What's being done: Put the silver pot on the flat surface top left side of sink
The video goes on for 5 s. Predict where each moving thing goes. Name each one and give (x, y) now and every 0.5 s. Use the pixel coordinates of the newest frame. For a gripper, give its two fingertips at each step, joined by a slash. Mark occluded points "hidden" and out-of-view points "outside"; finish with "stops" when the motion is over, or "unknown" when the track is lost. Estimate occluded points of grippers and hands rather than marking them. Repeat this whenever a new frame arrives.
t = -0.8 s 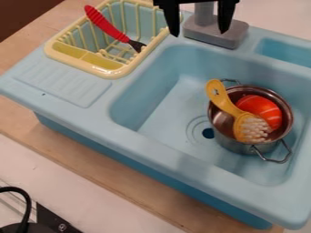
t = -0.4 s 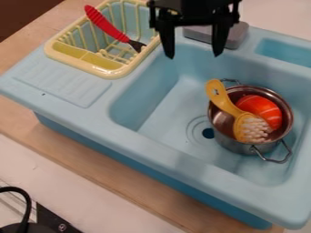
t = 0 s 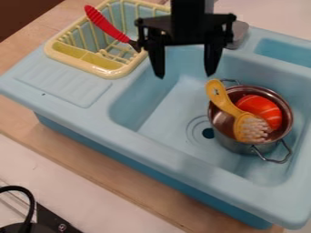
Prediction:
silver pot: (251, 120) (251, 120) (251, 120) (251, 120) (248, 123) (244, 126) (240, 129) (221, 112) (182, 81) (112, 71) (74, 75)
yellow dish brush: (240, 115) (240, 115) (240, 115) (240, 115) (237, 117) (233, 119) (229, 122) (212, 105) (173, 75) (104, 65) (66, 69)
orange salmon sushi toy: (259, 113) (259, 113) (259, 113) (259, 113) (257, 116) (254, 120) (251, 124) (233, 106) (195, 73) (127, 63) (87, 65)
black robot gripper: (160, 78)/(209, 76) (179, 102)/(229, 98) (181, 124)/(230, 120) (181, 138)/(228, 134) (185, 139)/(221, 135) (190, 137)/(214, 134) (195, 136)/(207, 133) (176, 121)/(188, 116) (135, 97)/(147, 90) (69, 93)/(80, 85) (36, 102)/(48, 91)

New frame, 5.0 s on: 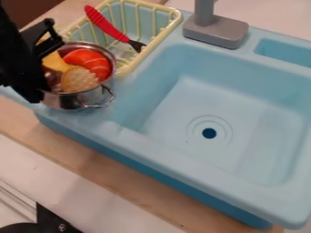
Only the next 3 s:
silver pot: (74, 75) (66, 66) (57, 63) (52, 66) (49, 68) stops
yellow dish brush: (66, 69) (60, 61) (52, 58) (47, 61) (45, 63) stops
orange salmon sushi toy: (87, 65) (79, 55) (70, 52) (66, 54) (64, 55) stops
black robot gripper: (36, 102)/(48, 91) (33, 94)/(44, 83) (25, 92)/(36, 79) (10, 96)/(38, 75) (1, 87)/(40, 62) (10, 65)/(54, 42) (41, 66)/(90, 40)

